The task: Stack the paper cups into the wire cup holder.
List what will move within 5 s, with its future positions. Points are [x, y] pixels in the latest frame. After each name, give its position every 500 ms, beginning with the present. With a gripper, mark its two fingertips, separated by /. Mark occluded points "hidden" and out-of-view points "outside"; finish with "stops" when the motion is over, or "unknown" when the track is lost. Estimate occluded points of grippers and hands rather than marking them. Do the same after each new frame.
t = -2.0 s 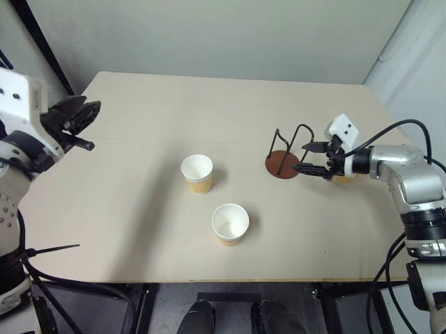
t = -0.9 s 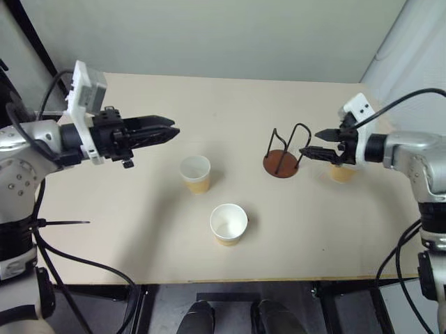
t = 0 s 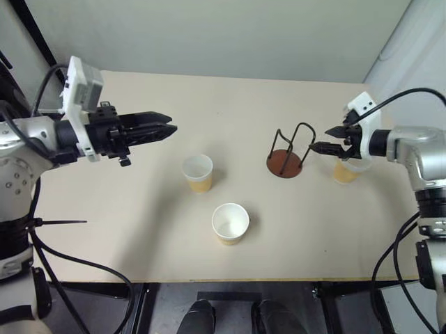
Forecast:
wire cup holder with wooden base: [288, 152] [288, 152] [287, 154] [274, 172] [271, 175] stops
white and tan paper cup: [351, 165] [351, 165] [351, 165] [348, 164] [350, 164] [350, 164] [348, 164] [349, 164] [351, 164] [320, 126] [278, 137]
left gripper: [178, 128]/[172, 119] [178, 127]/[174, 118] [174, 129]/[169, 121] [178, 158]/[175, 149] [179, 166]/[176, 156] [180, 164]/[177, 155] [183, 163]/[180, 153] [184, 160]/[180, 150] [176, 163]/[173, 154] [161, 157]/[157, 148] [167, 156]/[164, 147]
right gripper: [309, 146]/[325, 132] [300, 148]/[316, 134] [303, 147]/[309, 142] [290, 163]/[293, 159] [295, 168]/[299, 162] [307, 170]/[315, 159] [330, 165]/[346, 141] [341, 175]/[351, 150] [343, 173]/[348, 164] [318, 139]/[323, 131] [280, 152]/[283, 145]

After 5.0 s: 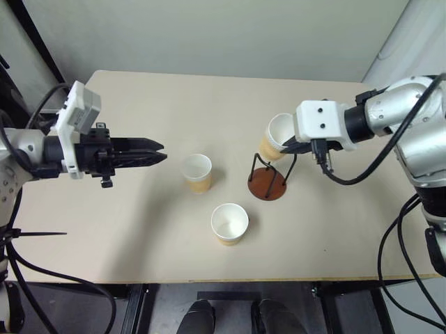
white and tan paper cup: [278, 137] [283, 145] [269, 169] [270, 169] [270, 169] [270, 169] [270, 169] [271, 169] [272, 169] [273, 168] [278, 169]
white and tan paper cup: [197, 173] [197, 173] [197, 173] [197, 173] [196, 173] [197, 173] [197, 173] [197, 173] [197, 169] [192, 150] [226, 130]
left gripper: [167, 156]/[164, 147] [166, 158]/[162, 148] [167, 155]/[163, 146] [163, 157]/[159, 147] [169, 168]/[169, 156] [175, 178]/[176, 167] [172, 186]/[179, 152] [186, 192]/[194, 161] [193, 187]/[197, 166] [192, 159]/[191, 151] [225, 139]/[224, 129]
right gripper: [280, 152]/[283, 145] [284, 159]/[286, 153] [276, 160]/[274, 145] [268, 155]/[267, 139] [279, 157]/[278, 139] [291, 156]/[289, 138] [296, 157]/[294, 139] [296, 158]/[294, 140] [297, 158]/[295, 140] [301, 156]/[300, 140] [311, 162]/[314, 140]

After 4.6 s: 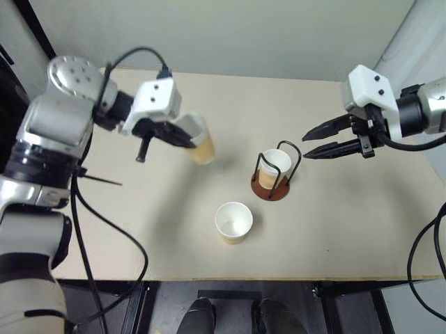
wire cup holder with wooden base: [275, 173] [279, 174] [284, 174] [290, 174] [295, 173] [298, 173] [300, 173] [300, 174] [298, 173] [296, 173] [292, 171]
white and tan paper cup: [275, 168] [279, 169] [284, 170] [290, 170] [295, 169] [299, 169] [301, 170] [301, 170] [300, 169] [298, 169] [294, 168]
white and tan paper cup: [197, 138] [234, 127] [271, 116] [289, 120] [296, 121] [302, 129] [305, 136] [309, 140] [306, 151] [302, 164] [297, 162]
white and tan paper cup: [233, 223] [238, 223] [243, 223] [248, 223] [251, 223] [253, 224] [256, 225] stops
left gripper: [196, 147]/[194, 138] [232, 137]/[231, 127] [269, 127]/[268, 115] [288, 129]/[287, 118] [294, 131]/[293, 120] [299, 139]/[300, 128] [302, 147]/[302, 137] [305, 150]/[307, 141] [299, 159]/[306, 143] [291, 167]/[305, 144] [286, 127]/[292, 98]
right gripper: [302, 156]/[302, 140] [313, 164]/[317, 140] [325, 172]/[332, 140] [328, 175]/[339, 141] [329, 176]/[340, 142] [330, 178]/[341, 144] [330, 178]/[343, 145] [330, 182]/[342, 149] [332, 182]/[344, 149] [335, 180]/[348, 148] [325, 189]/[333, 153]

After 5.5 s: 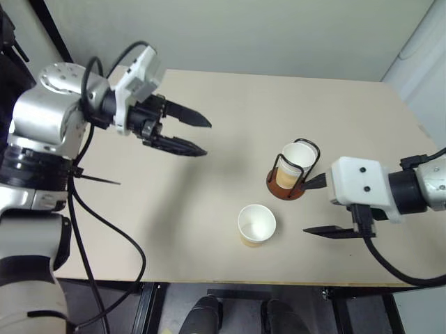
wire cup holder with wooden base: [291, 171] [286, 167] [282, 166] [282, 166] [282, 166] [283, 166] [282, 166] stops
white and tan paper cup: [293, 168] [287, 165] [284, 164] [283, 164] [283, 164] [285, 164] [284, 164] [282, 163] stops
white and tan paper cup: [296, 162] [290, 159] [286, 158] [286, 158] [286, 158] [288, 158] [286, 157] [285, 157] stops
white and tan paper cup: [256, 225] [252, 218] [250, 216] [253, 216] [268, 209] [312, 185] [308, 162] [303, 140] [295, 141] [284, 152] [284, 152]
left gripper: [207, 153]/[212, 126] [205, 168]/[210, 141] [203, 168]/[208, 141] [200, 170]/[205, 143] [201, 170]/[205, 142] [198, 167]/[202, 140] [197, 166]/[201, 139] [196, 165]/[200, 138] [196, 165]/[199, 138] [185, 151]/[183, 127] [161, 114]/[147, 95]
right gripper: [303, 230]/[300, 187] [289, 236]/[278, 199] [275, 235]/[263, 209] [269, 232]/[261, 222] [281, 222]/[277, 216] [326, 199]/[323, 193] [320, 178]/[319, 171] [314, 156]/[315, 149] [306, 155]/[301, 144] [311, 154]/[306, 138] [346, 132]/[358, 121]

